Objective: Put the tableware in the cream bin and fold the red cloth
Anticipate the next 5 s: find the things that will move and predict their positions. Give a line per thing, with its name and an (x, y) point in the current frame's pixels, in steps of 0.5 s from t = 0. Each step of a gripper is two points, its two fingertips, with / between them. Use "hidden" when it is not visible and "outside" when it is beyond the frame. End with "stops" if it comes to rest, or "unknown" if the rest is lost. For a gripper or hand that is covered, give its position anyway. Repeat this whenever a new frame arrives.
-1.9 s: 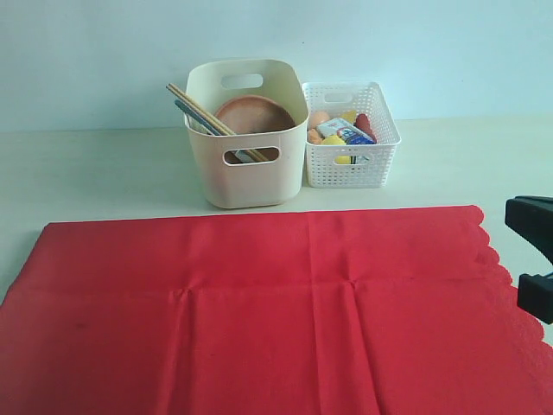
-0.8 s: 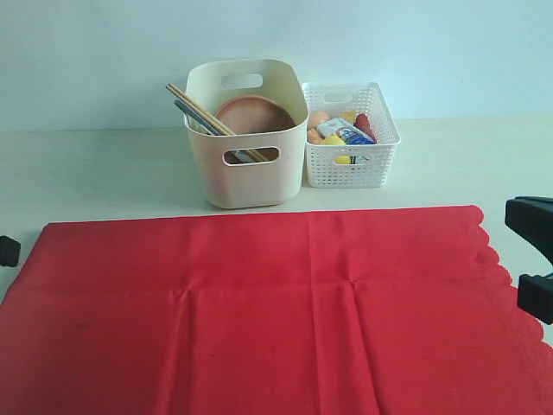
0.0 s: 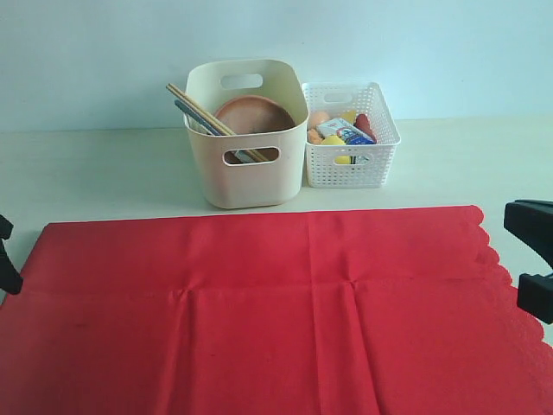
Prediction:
red cloth: (276, 316) (276, 316) (276, 316) (276, 316) (276, 316) (269, 315) (239, 308) (228, 305) (226, 302) (237, 299) (271, 298)
robot's left gripper: outside/(43, 292) (30, 327)/(73, 304) (22, 330)/(63, 306) (15, 329)/(56, 305) (50, 333)/(85, 303) (98, 299)/(100, 298) (35, 264)/(37, 262) (60, 235)/(62, 234) (106, 210)/(108, 208) (171, 200)/(173, 199) (278, 184)/(281, 183)
robot's right gripper: (510, 216)/(510, 216) (510, 219)/(510, 218) (510, 219)/(510, 219) (510, 219)/(510, 219) (510, 219)/(510, 219) (510, 219)/(510, 219) (508, 224)/(509, 224) (458, 287)/(459, 287) (435, 345)/(436, 345) (422, 334)/(422, 334) (426, 340)/(426, 339)

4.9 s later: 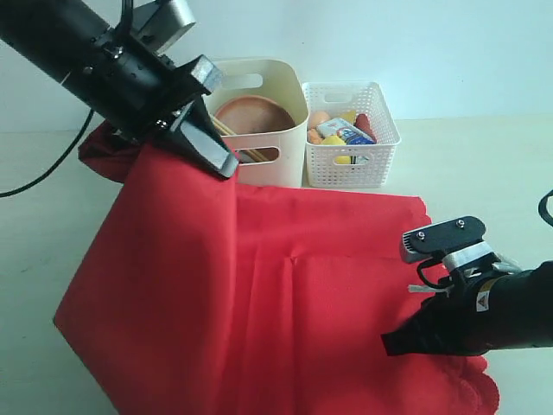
red cloth: (264, 297) (315, 310) (346, 317) stops
robot's left gripper: (263, 180)/(265, 179) (396, 249)/(399, 249) (420, 269)/(450, 266) (447, 281)/(504, 282) (430, 299)/(457, 377) (436, 267)/(443, 349) (407, 204)/(408, 285) (285, 150)/(322, 211) (243, 109)/(293, 166) (173, 84)/(237, 139) (142, 115)/(207, 169)
robot's right gripper: (423, 335)/(423, 334) (439, 355)/(440, 355) (466, 321)/(466, 320) (521, 248)/(521, 248) (538, 234)/(539, 234) (538, 234)/(539, 234) (538, 234)/(539, 234) (528, 233)/(529, 233) (435, 209)/(452, 204) (360, 280)/(390, 239) (339, 281)/(354, 230)

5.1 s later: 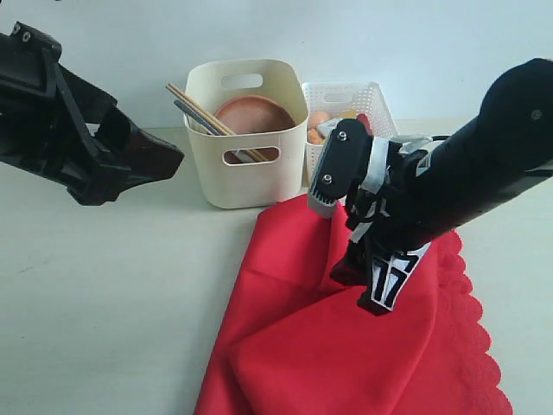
red cloth: (349, 317) (349, 317) (349, 317) (351, 317) (354, 317) (359, 314) stops
robot's left gripper: (142, 115)/(208, 169) (143, 115)/(208, 169) (143, 114)/(208, 168) (144, 113)/(209, 168) (143, 115)/(208, 169) (144, 117)/(210, 171) (146, 120)/(212, 172) (147, 121)/(213, 173) (153, 125)/(219, 173) (175, 189)/(241, 230) (226, 287)/(276, 339)
robot's right gripper: (337, 281)/(351, 231) (327, 294)/(342, 249) (306, 272)/(329, 224) (319, 289)/(333, 260) (370, 232)/(371, 231) (464, 201)/(466, 200) (458, 235)/(499, 229) (479, 209)/(529, 201) (384, 256)/(415, 237) (368, 284)/(401, 276) (407, 349)/(437, 341)

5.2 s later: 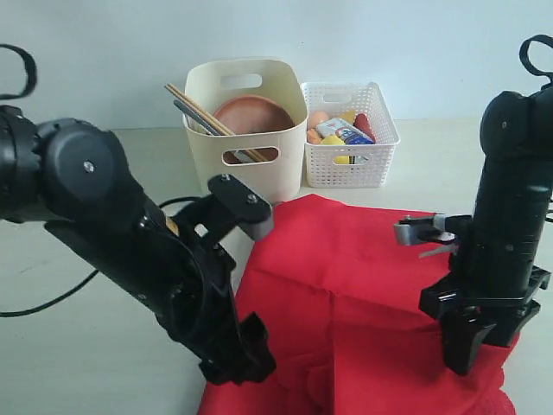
red cloth: (362, 316) (371, 317) (379, 319) stops
robot's left gripper: (258, 321)/(302, 383) (275, 381)/outside (270, 388)/outside (254, 412)/outside (254, 412)/outside (253, 412)/outside (271, 348)/(286, 374) (249, 268)/(249, 269) (127, 233)/(128, 234) outside outside
robot's right gripper: (453, 371)/(488, 357) outside (475, 318)/(519, 306) (369, 339)/(401, 337) (450, 413)/(486, 404) (544, 413)/outside (506, 311)/(550, 295) (492, 268)/(538, 255) (496, 220)/(545, 209) (493, 194)/(543, 184) (507, 168)/outside

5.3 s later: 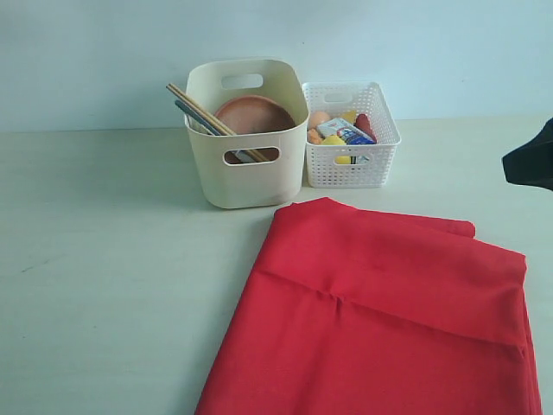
red cloth: (379, 319) (379, 319) (379, 319) (379, 319) (379, 319) (379, 319) (379, 319) (379, 319) (377, 319) (368, 317) (401, 315)
robot's right gripper: (507, 168)/outside (506, 170)/outside (505, 170)/outside (505, 171)/outside (502, 192)/outside (514, 254)/outside (486, 290)/(537, 301) (491, 294)/(549, 314) (471, 291)/(524, 312) (471, 286)/(486, 292) (540, 299)/(542, 300)

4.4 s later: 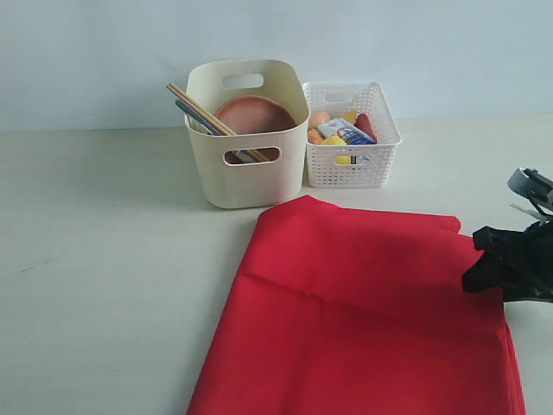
red cloth: (364, 317) (394, 316) (449, 307) (492, 292) (505, 281) (505, 278) stops
robot's right gripper: (462, 283)/(490, 295) (528, 302)/(529, 303) outside outside outside outside outside outside outside outside (547, 262)/(548, 262)

